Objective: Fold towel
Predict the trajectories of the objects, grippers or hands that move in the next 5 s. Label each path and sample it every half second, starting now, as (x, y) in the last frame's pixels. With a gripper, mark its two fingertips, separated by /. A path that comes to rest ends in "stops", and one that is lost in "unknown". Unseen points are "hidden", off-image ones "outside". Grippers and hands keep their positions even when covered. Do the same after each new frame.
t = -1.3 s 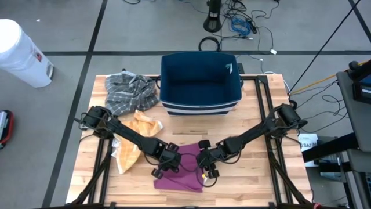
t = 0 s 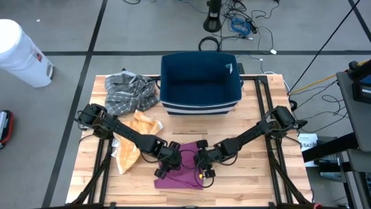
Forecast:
purple towel: (180, 166) (181, 165) (182, 163) (183, 162) (184, 161) (184, 160) (184, 158) (184, 153) (186, 144) (192, 143) (194, 152)
robot's left gripper: (176, 162)/(173, 169) (177, 156)/(174, 165) (177, 160)/(173, 168) (176, 151)/(174, 160) (178, 154)/(177, 162) (175, 152)/(175, 161) (174, 153)/(173, 160) (174, 153)/(174, 153) (178, 137)/(178, 137) (178, 133)/(178, 133) (180, 148)/(180, 148)
robot's right gripper: (197, 164)/(196, 159) (201, 160)/(201, 160) (201, 160)/(201, 160) (200, 154)/(200, 154) (200, 151)/(200, 151) (200, 151)/(200, 151) (200, 151)/(200, 151) (200, 150)/(200, 150) (204, 134)/(204, 134) (208, 133)/(208, 133) (212, 149)/(212, 149)

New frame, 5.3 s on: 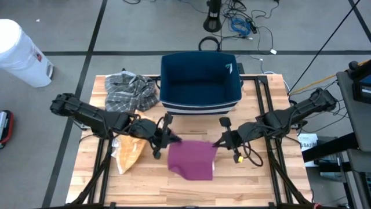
purple towel: (192, 159) (194, 156) (195, 152) (195, 151) (195, 149) (194, 152) (195, 155) (195, 155) (195, 155) (189, 155) (178, 154)
robot's left gripper: (181, 140)/(181, 140) (186, 110)/(186, 110) (184, 135)/(184, 135) (185, 129)/(185, 129) (188, 131)/(188, 131) (185, 141)/(185, 141) (184, 146)/(184, 146) (185, 148)/(185, 148) (185, 148)/(185, 148) (187, 144)/(187, 144) (177, 146)/(177, 146)
robot's right gripper: (214, 147)/(214, 147) (217, 116)/(217, 116) (220, 145)/(220, 145) (221, 138)/(221, 138) (217, 139)/(217, 139) (214, 148)/(214, 148) (215, 153)/(215, 153) (214, 156)/(214, 156) (214, 157)/(214, 157) (217, 160)/(217, 160) (235, 164)/(235, 164)

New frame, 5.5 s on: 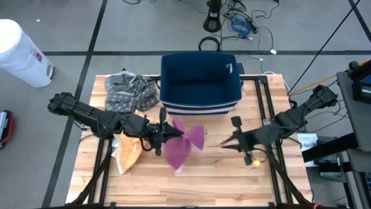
purple towel: (182, 143) (183, 149) (176, 153) (172, 153) (180, 149) (184, 147) (187, 146) stops
robot's left gripper: (184, 133)/(184, 133) (180, 139)/(180, 139) (168, 144)/(168, 144) (168, 140)/(168, 140) (191, 134)/(191, 134) (198, 118)/(196, 125) (192, 142)/(189, 150) (185, 161)/(181, 168) (183, 167)/(179, 174) (178, 172)/(174, 178) (180, 168)/(177, 174)
robot's right gripper: (221, 147)/(220, 144) (220, 157)/(219, 151) (219, 157)/(218, 151) (201, 159)/(201, 153) (204, 167)/(203, 162) (215, 168)/(215, 163) (219, 155)/(220, 150) (219, 157)/(220, 152) (217, 151)/(218, 147) stops

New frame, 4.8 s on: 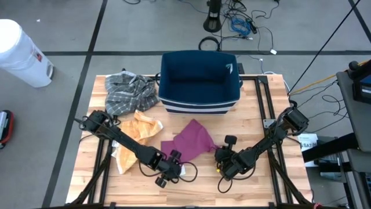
purple towel: (188, 146) (188, 146) (191, 146) (194, 145) (199, 132) (200, 140) (195, 149) (194, 154) (194, 157) stops
robot's left gripper: (179, 169)/(175, 176) (179, 171)/(178, 171) (171, 160)/(171, 161) (161, 137)/(161, 137) (168, 116)/(168, 116) (163, 134)/(163, 135) (163, 155)/(163, 155) (159, 163)/(159, 164) (159, 164)/(156, 168) (152, 168)/(150, 172) (153, 167)/(151, 171)
robot's right gripper: (217, 149)/(217, 149) (218, 149)/(218, 149) (223, 148)/(223, 148) (232, 142)/(232, 142) (235, 130)/(235, 130) (235, 140)/(235, 140) (233, 162)/(233, 162) (232, 174)/(231, 171) (228, 162)/(228, 155) (227, 161)/(227, 155) (225, 165)/(225, 159)

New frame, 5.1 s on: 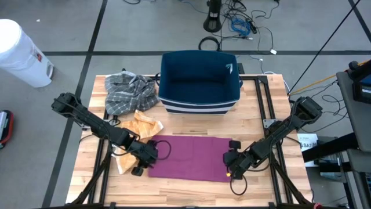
robot's left gripper: (156, 164)/(153, 168) (163, 160)/(161, 165) (169, 160)/(167, 164) (172, 156)/(170, 160) (173, 158)/(171, 162) stops
robot's right gripper: (226, 165)/(226, 159) (233, 163)/(233, 157) (225, 160)/(226, 155) (210, 159)/(211, 155) (200, 154)/(202, 149) (205, 149)/(207, 146) (206, 143)/(210, 140) (214, 155)/(219, 152) (216, 160)/(221, 157) stops

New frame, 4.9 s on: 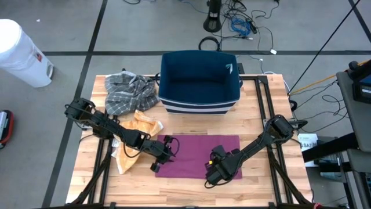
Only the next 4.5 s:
purple towel: (198, 157) (198, 156) (195, 156) (189, 155) (182, 154) (178, 154) stops
robot's left gripper: (176, 157)/(174, 161) (176, 157)/(174, 161) (176, 157)/(174, 161) (175, 157)/(173, 161) (175, 157)/(173, 161) (175, 157)/(173, 161) (175, 156)/(173, 161) (172, 153)/(170, 157) (168, 149)/(167, 153) (170, 147)/(169, 152)
robot's right gripper: (218, 159)/(223, 157) (219, 159)/(219, 159) (216, 156)/(216, 156) (203, 152)/(203, 152) (190, 152)/(190, 152) (184, 153)/(184, 153) (178, 164)/(182, 157) (185, 158)/(190, 151) (184, 147)/(188, 141) (177, 146)/(181, 140)

